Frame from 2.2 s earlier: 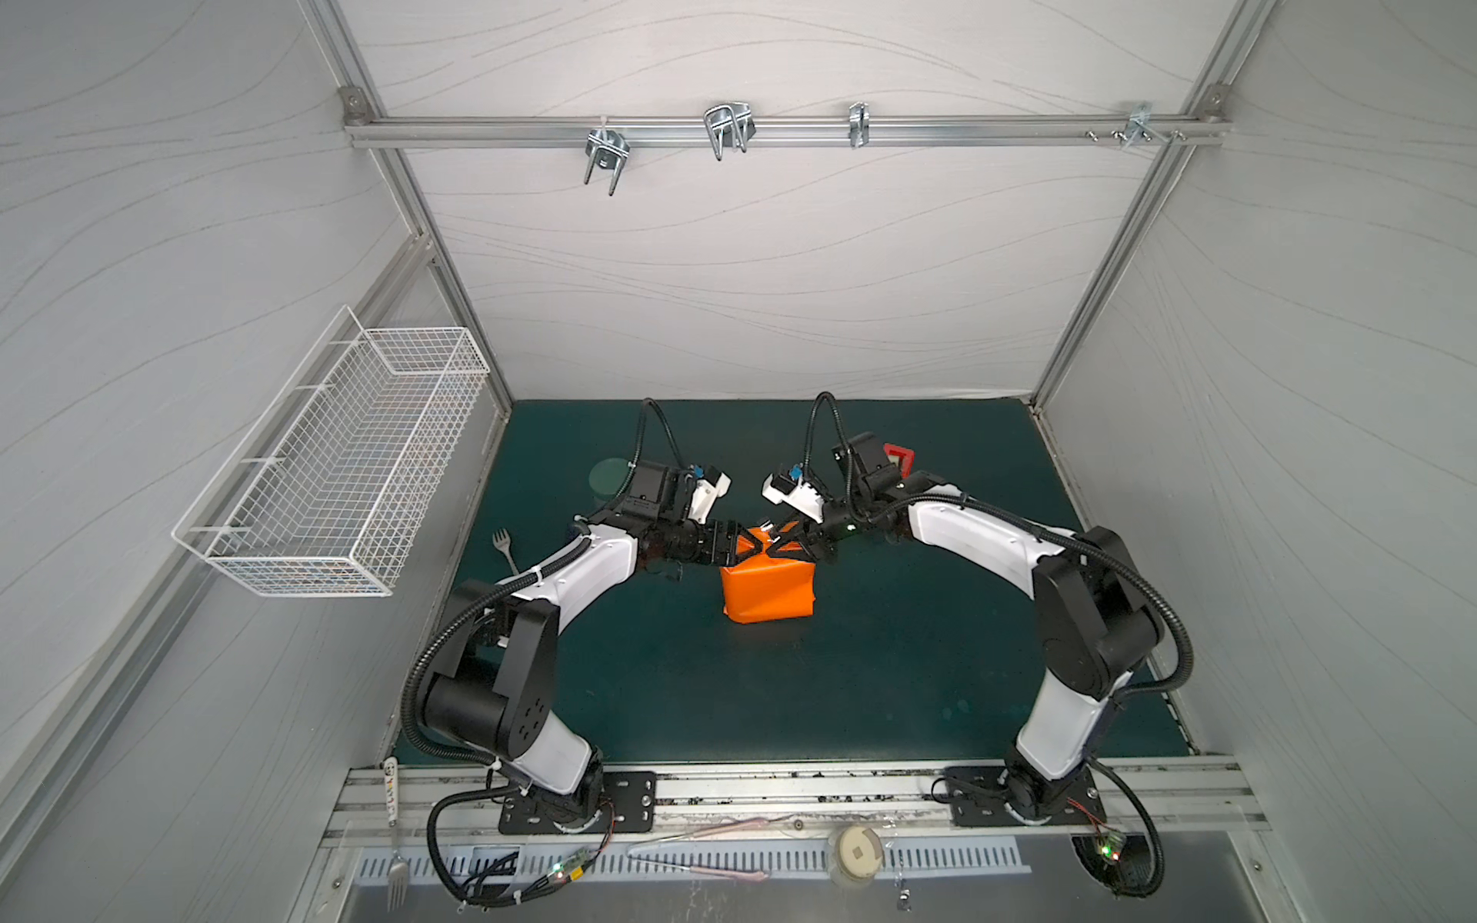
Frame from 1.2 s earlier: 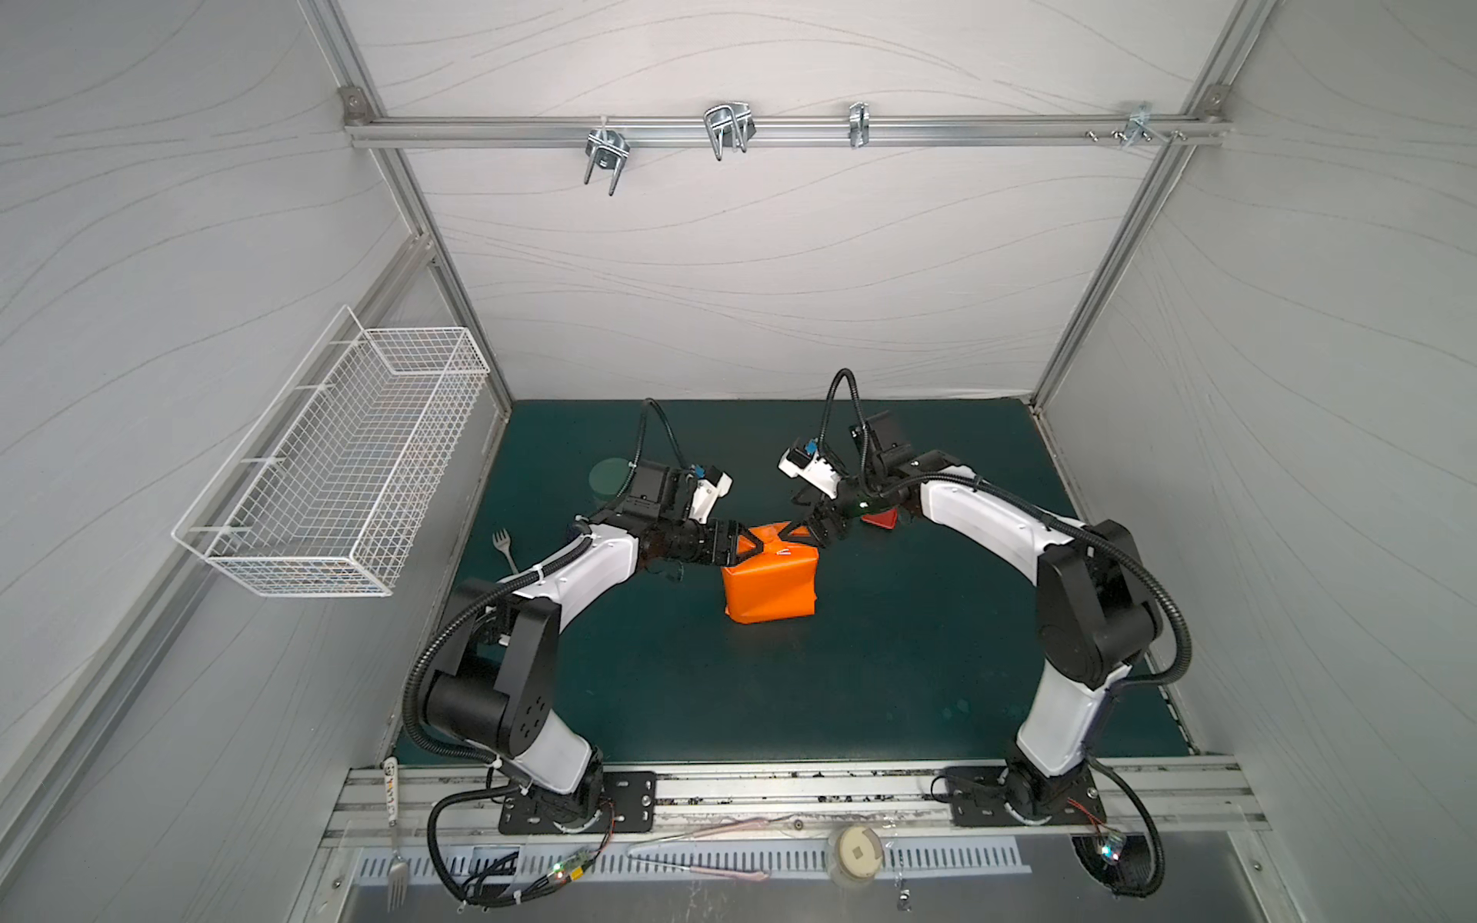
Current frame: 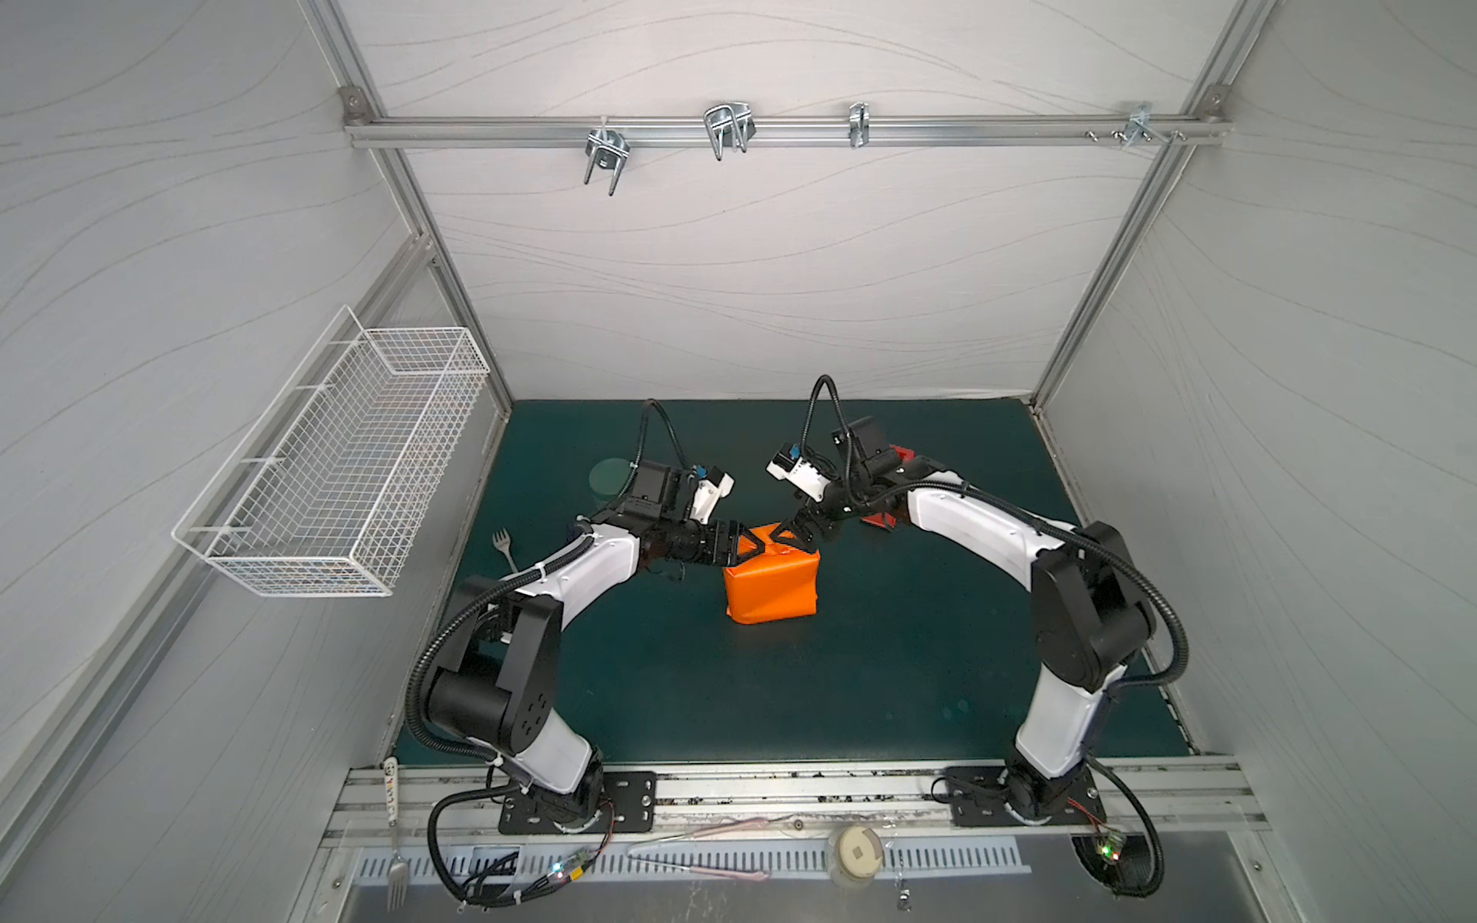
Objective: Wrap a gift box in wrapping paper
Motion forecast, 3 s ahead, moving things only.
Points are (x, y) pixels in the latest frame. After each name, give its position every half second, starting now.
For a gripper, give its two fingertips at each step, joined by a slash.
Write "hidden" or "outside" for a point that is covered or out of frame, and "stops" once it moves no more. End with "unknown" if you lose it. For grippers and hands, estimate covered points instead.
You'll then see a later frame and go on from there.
orange wrapped gift box: (771, 572) (771, 572) (771, 572) (765, 559) (750, 528) (741, 512) (741, 512)
left gripper: (766, 549)/(764, 542) (766, 551)/(766, 545) (763, 543)/(763, 535) (741, 544)/(745, 534) (689, 567)/(694, 548) (648, 570)/(652, 541) (643, 566)/(645, 544)
right gripper: (771, 540)/(773, 533) (786, 553)/(789, 546) (800, 573)/(803, 566) (794, 565)/(798, 558) (844, 525)/(841, 510) (930, 534)/(922, 508) (924, 556)/(919, 529)

